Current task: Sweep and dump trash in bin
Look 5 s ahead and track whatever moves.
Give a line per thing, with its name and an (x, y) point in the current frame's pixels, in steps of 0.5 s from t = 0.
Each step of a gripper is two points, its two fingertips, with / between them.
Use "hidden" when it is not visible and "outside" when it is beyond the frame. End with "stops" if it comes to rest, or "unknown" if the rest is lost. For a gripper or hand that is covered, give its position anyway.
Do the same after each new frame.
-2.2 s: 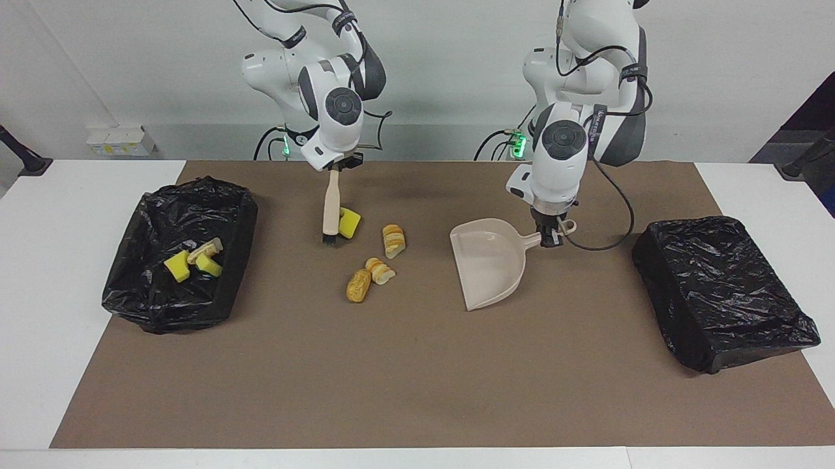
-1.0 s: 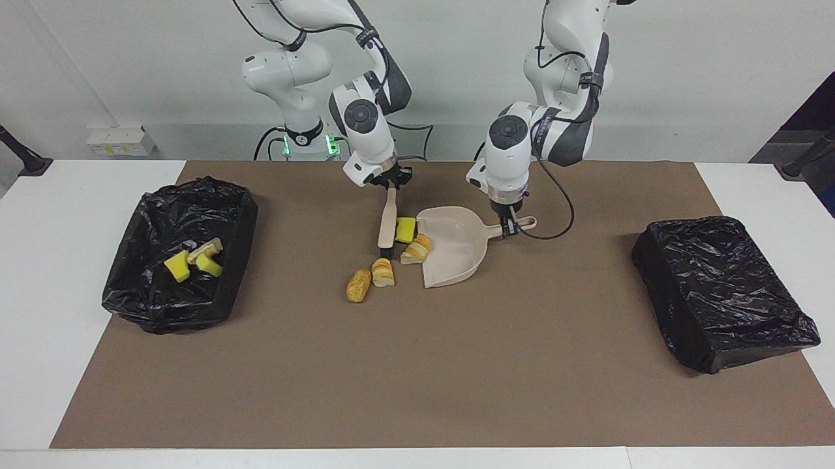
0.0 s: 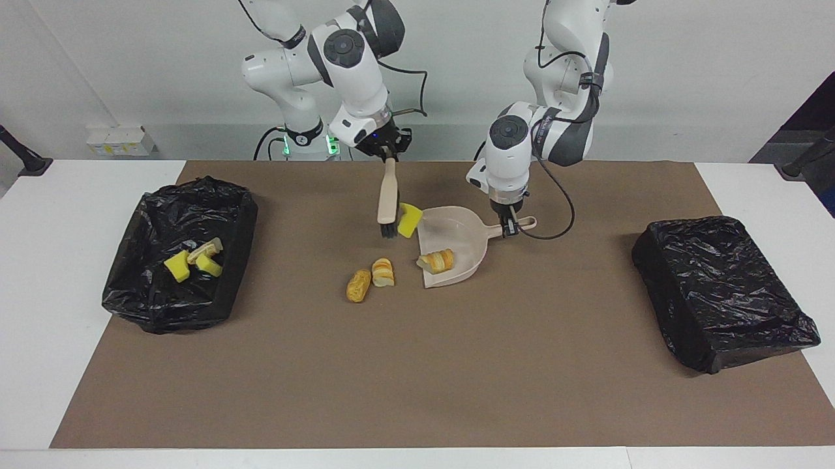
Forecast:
beige hand brush: (388, 193) (315, 237) (300, 260) (326, 261) (377, 249) (389, 231) (367, 213) (376, 231) (405, 243) (417, 232) (394, 204)
yellow-green sponge: (408, 220) (334, 258) (307, 288) (319, 288) (360, 270) (388, 257) (396, 252) (404, 251) (424, 248) (439, 241) (448, 241)
striped croissant piece: (437, 262) (437, 262) (438, 263) (438, 263) (448, 262) (455, 262) (457, 262) (458, 263) (460, 263) (465, 261) (474, 260)
striped croissant piece: (382, 272) (382, 272) (382, 272) (382, 272) (407, 260) (424, 249) (425, 244) (427, 243) (437, 240) (449, 234) (461, 232)
golden bread roll: (359, 285) (359, 285) (359, 285) (360, 284) (392, 275) (418, 266) (425, 263) (426, 264) (432, 266) (441, 267) (451, 267)
robot's right gripper: (358, 158)/(368, 157) (271, 201)/(282, 199) (271, 235)/(281, 232) (321, 232)/(330, 229) (369, 225)/(378, 222) (392, 190)/(401, 188) (333, 190)/(343, 188) (349, 211)/(358, 209) (404, 212)/(412, 211) (414, 196)/(423, 194) (374, 166)/(383, 165)

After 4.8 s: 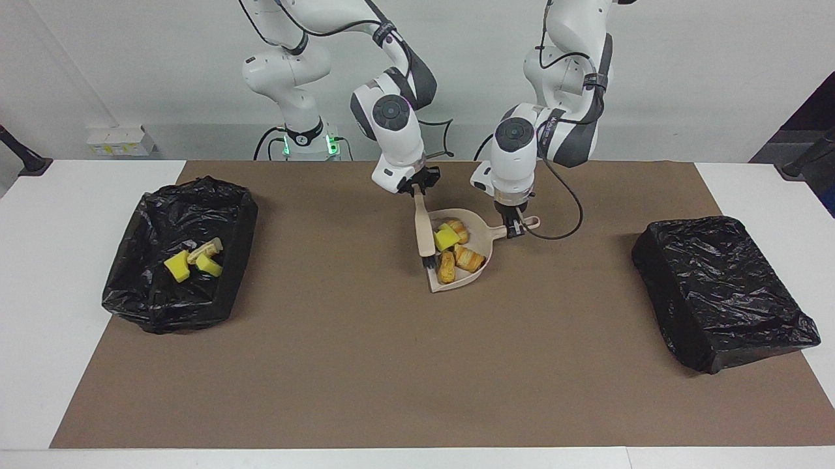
beige hand brush: (423, 225) (375, 197) (366, 195) (388, 193) (419, 193) (425, 195) (422, 199) stops
beige dustpan: (462, 248) (480, 245) (513, 237) (568, 227) (649, 223) (727, 230) (766, 252) (771, 259) (777, 254) (776, 237) (720, 246)
yellow-green sponge: (446, 237) (460, 240) (494, 230) (549, 219) (628, 214) (700, 223) (728, 248) (711, 261) (700, 267) (688, 275) (688, 275)
striped croissant piece: (468, 259) (488, 260) (523, 254) (581, 246) (665, 241) (743, 245) (778, 267) (773, 276) (755, 282) (716, 301) (716, 301)
striped croissant piece: (455, 231) (475, 230) (507, 222) (561, 212) (637, 207) (711, 211) (747, 233) (738, 243) (722, 250) (701, 263) (701, 263)
golden bread roll: (446, 267) (464, 265) (498, 258) (558, 248) (645, 244) (719, 253) (749, 278) (744, 288) (730, 295) (702, 311) (702, 311)
robot's left gripper: (510, 229)/(514, 239) (523, 232)/(526, 242) (569, 227)/(573, 237) (643, 211)/(649, 222) (720, 206)/(727, 217) (797, 195)/(807, 206) outside outside outside outside (756, 207)/(767, 218)
robot's right gripper: (392, 180)/(401, 179) (359, 159)/(369, 158) (360, 159)/(370, 158) (404, 163)/(413, 163) (426, 164)/(434, 163) (414, 163)/(422, 163) (416, 172)/(425, 171) (412, 176)/(423, 176) (398, 182)/(431, 181) (338, 212)/(376, 213) (276, 208)/(319, 212)

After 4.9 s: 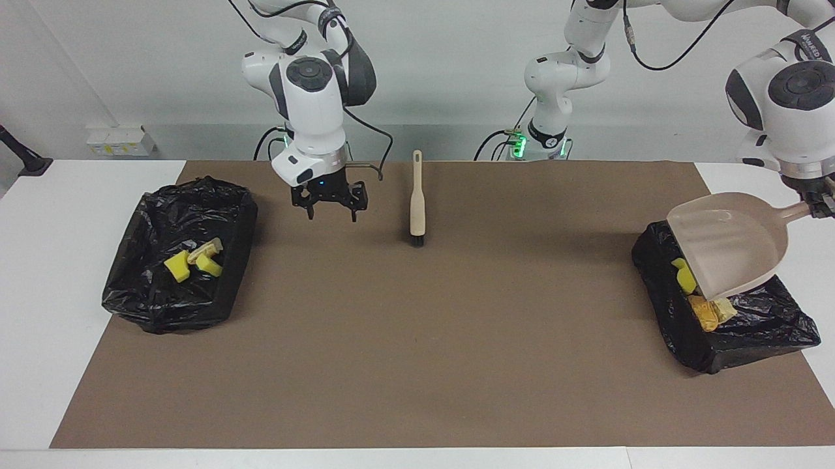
beige dustpan: (735, 241) (644, 271) (592, 287) (509, 319) (447, 323) (441, 328) stops
robot's left gripper: (771, 206)/(781, 217) (678, 217)/(691, 225) (577, 229)/(592, 232) (499, 260)/(512, 261) (443, 266)/(455, 268) (437, 276)/(457, 277) (457, 272)/(495, 272) (537, 271)/(577, 270) (605, 245)/(648, 249) (630, 218)/(674, 223) (633, 188)/(678, 193)
robot's right gripper: (287, 213)/(328, 216) (227, 178)/(273, 183) (194, 160)/(241, 166) (175, 157)/(223, 160) (171, 160)/(218, 162) (178, 161)/(224, 162) (178, 160)/(225, 162) (176, 160)/(222, 162) (188, 163)/(236, 163) stops

